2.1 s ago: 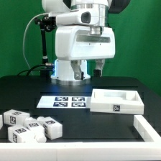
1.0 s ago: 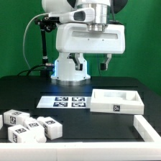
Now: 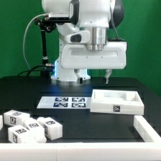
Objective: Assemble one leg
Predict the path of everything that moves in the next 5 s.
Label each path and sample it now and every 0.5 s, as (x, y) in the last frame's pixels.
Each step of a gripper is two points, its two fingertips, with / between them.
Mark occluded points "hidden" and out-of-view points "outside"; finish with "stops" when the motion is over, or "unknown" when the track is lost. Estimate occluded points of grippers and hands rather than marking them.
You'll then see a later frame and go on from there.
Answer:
white square tabletop: (117, 101) (117, 101) (117, 101) (114, 101) (110, 100) (106, 99) (102, 99) (97, 104) (93, 110) (100, 116) (106, 122)
gripper: (82, 82)/(103, 82) (84, 85)/(104, 85) (85, 99)/(105, 98) (92, 99)/(97, 98) (87, 98)/(88, 98) (81, 97)/(82, 97) (75, 98)/(77, 98) (73, 100)/(75, 100) (62, 108)/(64, 108) (63, 111)/(65, 110) (73, 123)/(75, 123)

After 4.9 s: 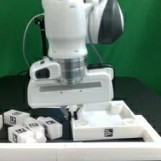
white square tabletop: (105, 122) (107, 124) (110, 127) (111, 129) stops
gripper: (72, 120)/(74, 120) (72, 125)/(74, 125) (75, 131)/(77, 131) (75, 132)/(78, 132) (72, 132)/(81, 132) (53, 120)/(81, 118) (43, 112)/(71, 109) (43, 116)/(71, 113) (42, 121)/(67, 116) (42, 123)/(67, 118) (45, 122)/(65, 118)

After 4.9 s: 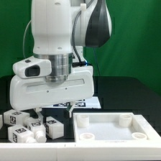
white table leg with tags: (52, 127) (56, 126) (57, 126) stops
gripper: (44, 123)/(65, 118) (54, 121)/(56, 120) (55, 120)/(55, 120) (52, 120)/(62, 117) (45, 123)/(69, 117) (46, 121)/(69, 116) (46, 122)/(69, 117) (47, 122)/(70, 117) (50, 119)/(68, 111) (50, 121)/(67, 113) (52, 125)/(66, 116)

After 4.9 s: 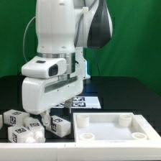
white table leg with tags: (57, 126) (57, 126) (58, 125) (55, 117) (72, 105) (88, 98) (98, 99) (104, 102) (104, 104) stops
gripper: (50, 124)/(65, 115) (51, 129)/(65, 120) (53, 128)/(61, 122) (45, 122)/(53, 119) (75, 99)/(84, 97) (79, 101)/(88, 99) (96, 98)/(104, 97) (99, 102)/(108, 101) (100, 105)/(109, 105) (98, 105)/(111, 105) (95, 103)/(116, 102)

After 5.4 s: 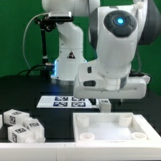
white table leg with tags: (105, 105) (105, 105) (105, 105) (106, 101) (108, 91) (113, 89) (117, 94) (131, 105) (134, 111) (137, 115) (140, 118)
gripper: (96, 104)/(118, 103) (96, 106)/(117, 106) (99, 107)/(113, 107) (102, 99)/(111, 98) (105, 88)/(115, 86) (114, 84)/(125, 82) (112, 86)/(124, 85) (125, 95)/(138, 95) (127, 101)/(139, 100) (138, 102)/(150, 101) (135, 107)/(147, 107)

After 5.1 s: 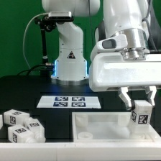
white table leg with tags: (140, 119) (141, 119) (142, 119) (142, 119) (142, 119) (141, 120) (139, 120) (138, 120) stops
gripper: (135, 108)/(147, 107) (135, 108)/(147, 108) (126, 110)/(154, 108) (135, 110)/outside (128, 111)/(157, 107) (128, 111)/(152, 108) (133, 110)/(148, 110) (134, 109)/(146, 111) (138, 108)/(144, 111) (128, 109)/(157, 113) (126, 111)/(158, 111)

